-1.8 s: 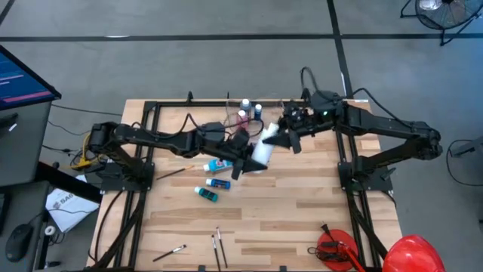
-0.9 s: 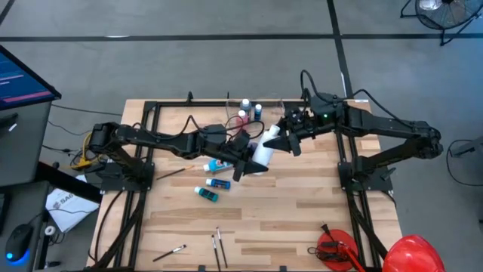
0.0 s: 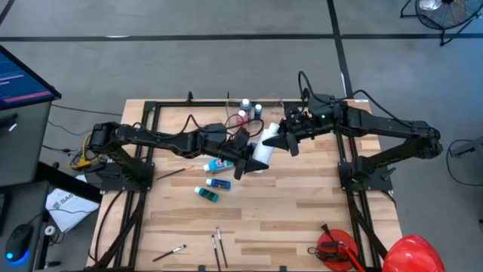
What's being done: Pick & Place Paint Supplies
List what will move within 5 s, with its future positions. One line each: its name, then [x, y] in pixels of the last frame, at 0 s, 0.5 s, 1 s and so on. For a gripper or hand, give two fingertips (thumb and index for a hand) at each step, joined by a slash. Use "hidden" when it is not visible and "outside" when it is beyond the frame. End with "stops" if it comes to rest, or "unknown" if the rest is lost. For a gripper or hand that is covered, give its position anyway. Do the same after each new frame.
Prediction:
large white paint bottle: [264, 148] [265, 147] [274, 139] [274, 125] [273, 112] [262, 112] [256, 116] [255, 117] [255, 120] stops
robot's left gripper: [269, 162]/[269, 167] [268, 161]/[267, 168] [257, 151]/[259, 158] [244, 130]/[246, 137] [234, 123]/[237, 131] [233, 133]/[236, 141] stops
robot's right gripper: [262, 142]/[263, 136] [263, 140]/[264, 134] [272, 133]/[275, 127] [278, 115]/[284, 110] [270, 105]/[277, 101] [259, 106]/[267, 101] [254, 108]/[261, 104] [252, 110]/[260, 106] [253, 114]/[260, 110] [252, 118]/[260, 114] [251, 119]/[261, 113]

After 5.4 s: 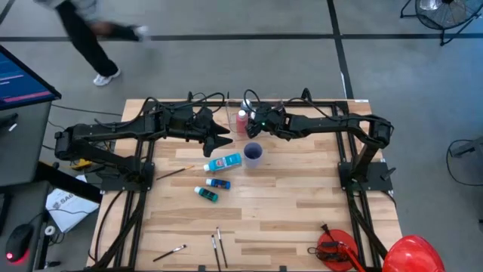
operator's right hand: outside outside outside outside outside [297, 269]/[300, 259] [296, 267]/[299, 257] [295, 265]/[299, 255] [296, 264]/[298, 253] [294, 261]/[297, 250] [293, 257]/[297, 245]
robot's right gripper: [251, 120]/[261, 114] [253, 122]/[263, 116] [255, 123]/[265, 116] [272, 114]/[281, 107] [277, 118]/[280, 108] [272, 117]/[273, 111] [274, 111]/[274, 106] [267, 107]/[267, 101] [270, 113]/[270, 108] stops

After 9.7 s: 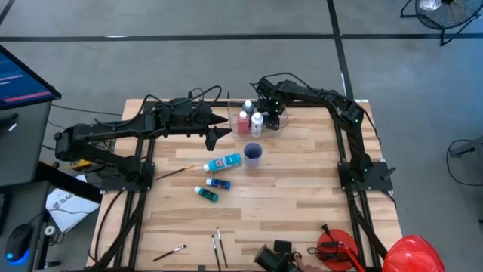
small blue paint bottle: [268, 116] hidden hidden hidden hidden hidden hidden [268, 114] [269, 115] [269, 110] [268, 106]
robot's right gripper: [270, 123]/[271, 115] [268, 125]/[269, 118] [267, 125]/[269, 117] [269, 127]/[270, 120] [269, 127]/[270, 122] [268, 126]/[269, 121] [269, 125]/[270, 121] [270, 120]/[271, 116] [274, 123]/[275, 119] [271, 114]/[272, 110] [274, 112]/[275, 107]

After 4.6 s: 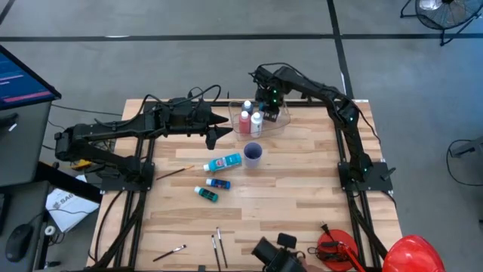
small blue paint bottle: [269, 109] [268, 106] [268, 102] [262, 92] [251, 84] [240, 86] [228, 86] [225, 84] stops
robot's left gripper: [229, 120]/[233, 129] [228, 118]/[233, 127] [231, 115]/[236, 118] [228, 94]/[232, 96] [227, 88]/[232, 89] [222, 96]/[223, 95] [223, 85]/[221, 83] [224, 84]/[222, 82] [224, 80]/[223, 78] [229, 77]/[228, 76] [229, 77]/[229, 77]
robot's right gripper: [271, 113]/[273, 109] [274, 112]/[276, 108] [274, 111]/[275, 106] [265, 95]/[267, 91] [254, 88]/[256, 84] [241, 90]/[243, 88] [229, 90]/[230, 90] [226, 88]/[227, 87] stops

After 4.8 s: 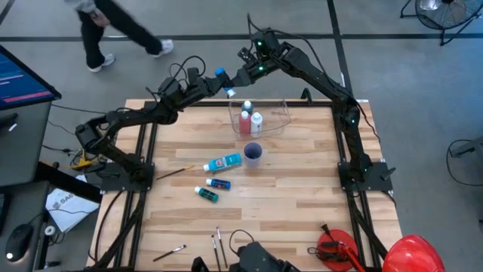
small blue paint bottle: [225, 82] [225, 83] [225, 83] [226, 83] [231, 86] [237, 88] [235, 85] [236, 85] [236, 84] stops
robot's left gripper: [229, 77]/[228, 76] [229, 78]/[228, 77] [230, 80]/[229, 77] [230, 80]/[228, 76] [236, 86]/[234, 82] [242, 85]/[240, 80] [242, 83]/[240, 78] [243, 83]/[241, 79] [242, 80]/[240, 76] stops
robot's right gripper: [226, 86]/[228, 85] [228, 85]/[230, 83] [246, 87]/[245, 74] [238, 91]/[235, 79] [241, 94]/[238, 81] [245, 98]/[241, 86] [240, 97]/[237, 84] [243, 90]/[241, 77] [240, 93]/[241, 80] [236, 90]/[243, 79] [237, 77]/[246, 68]

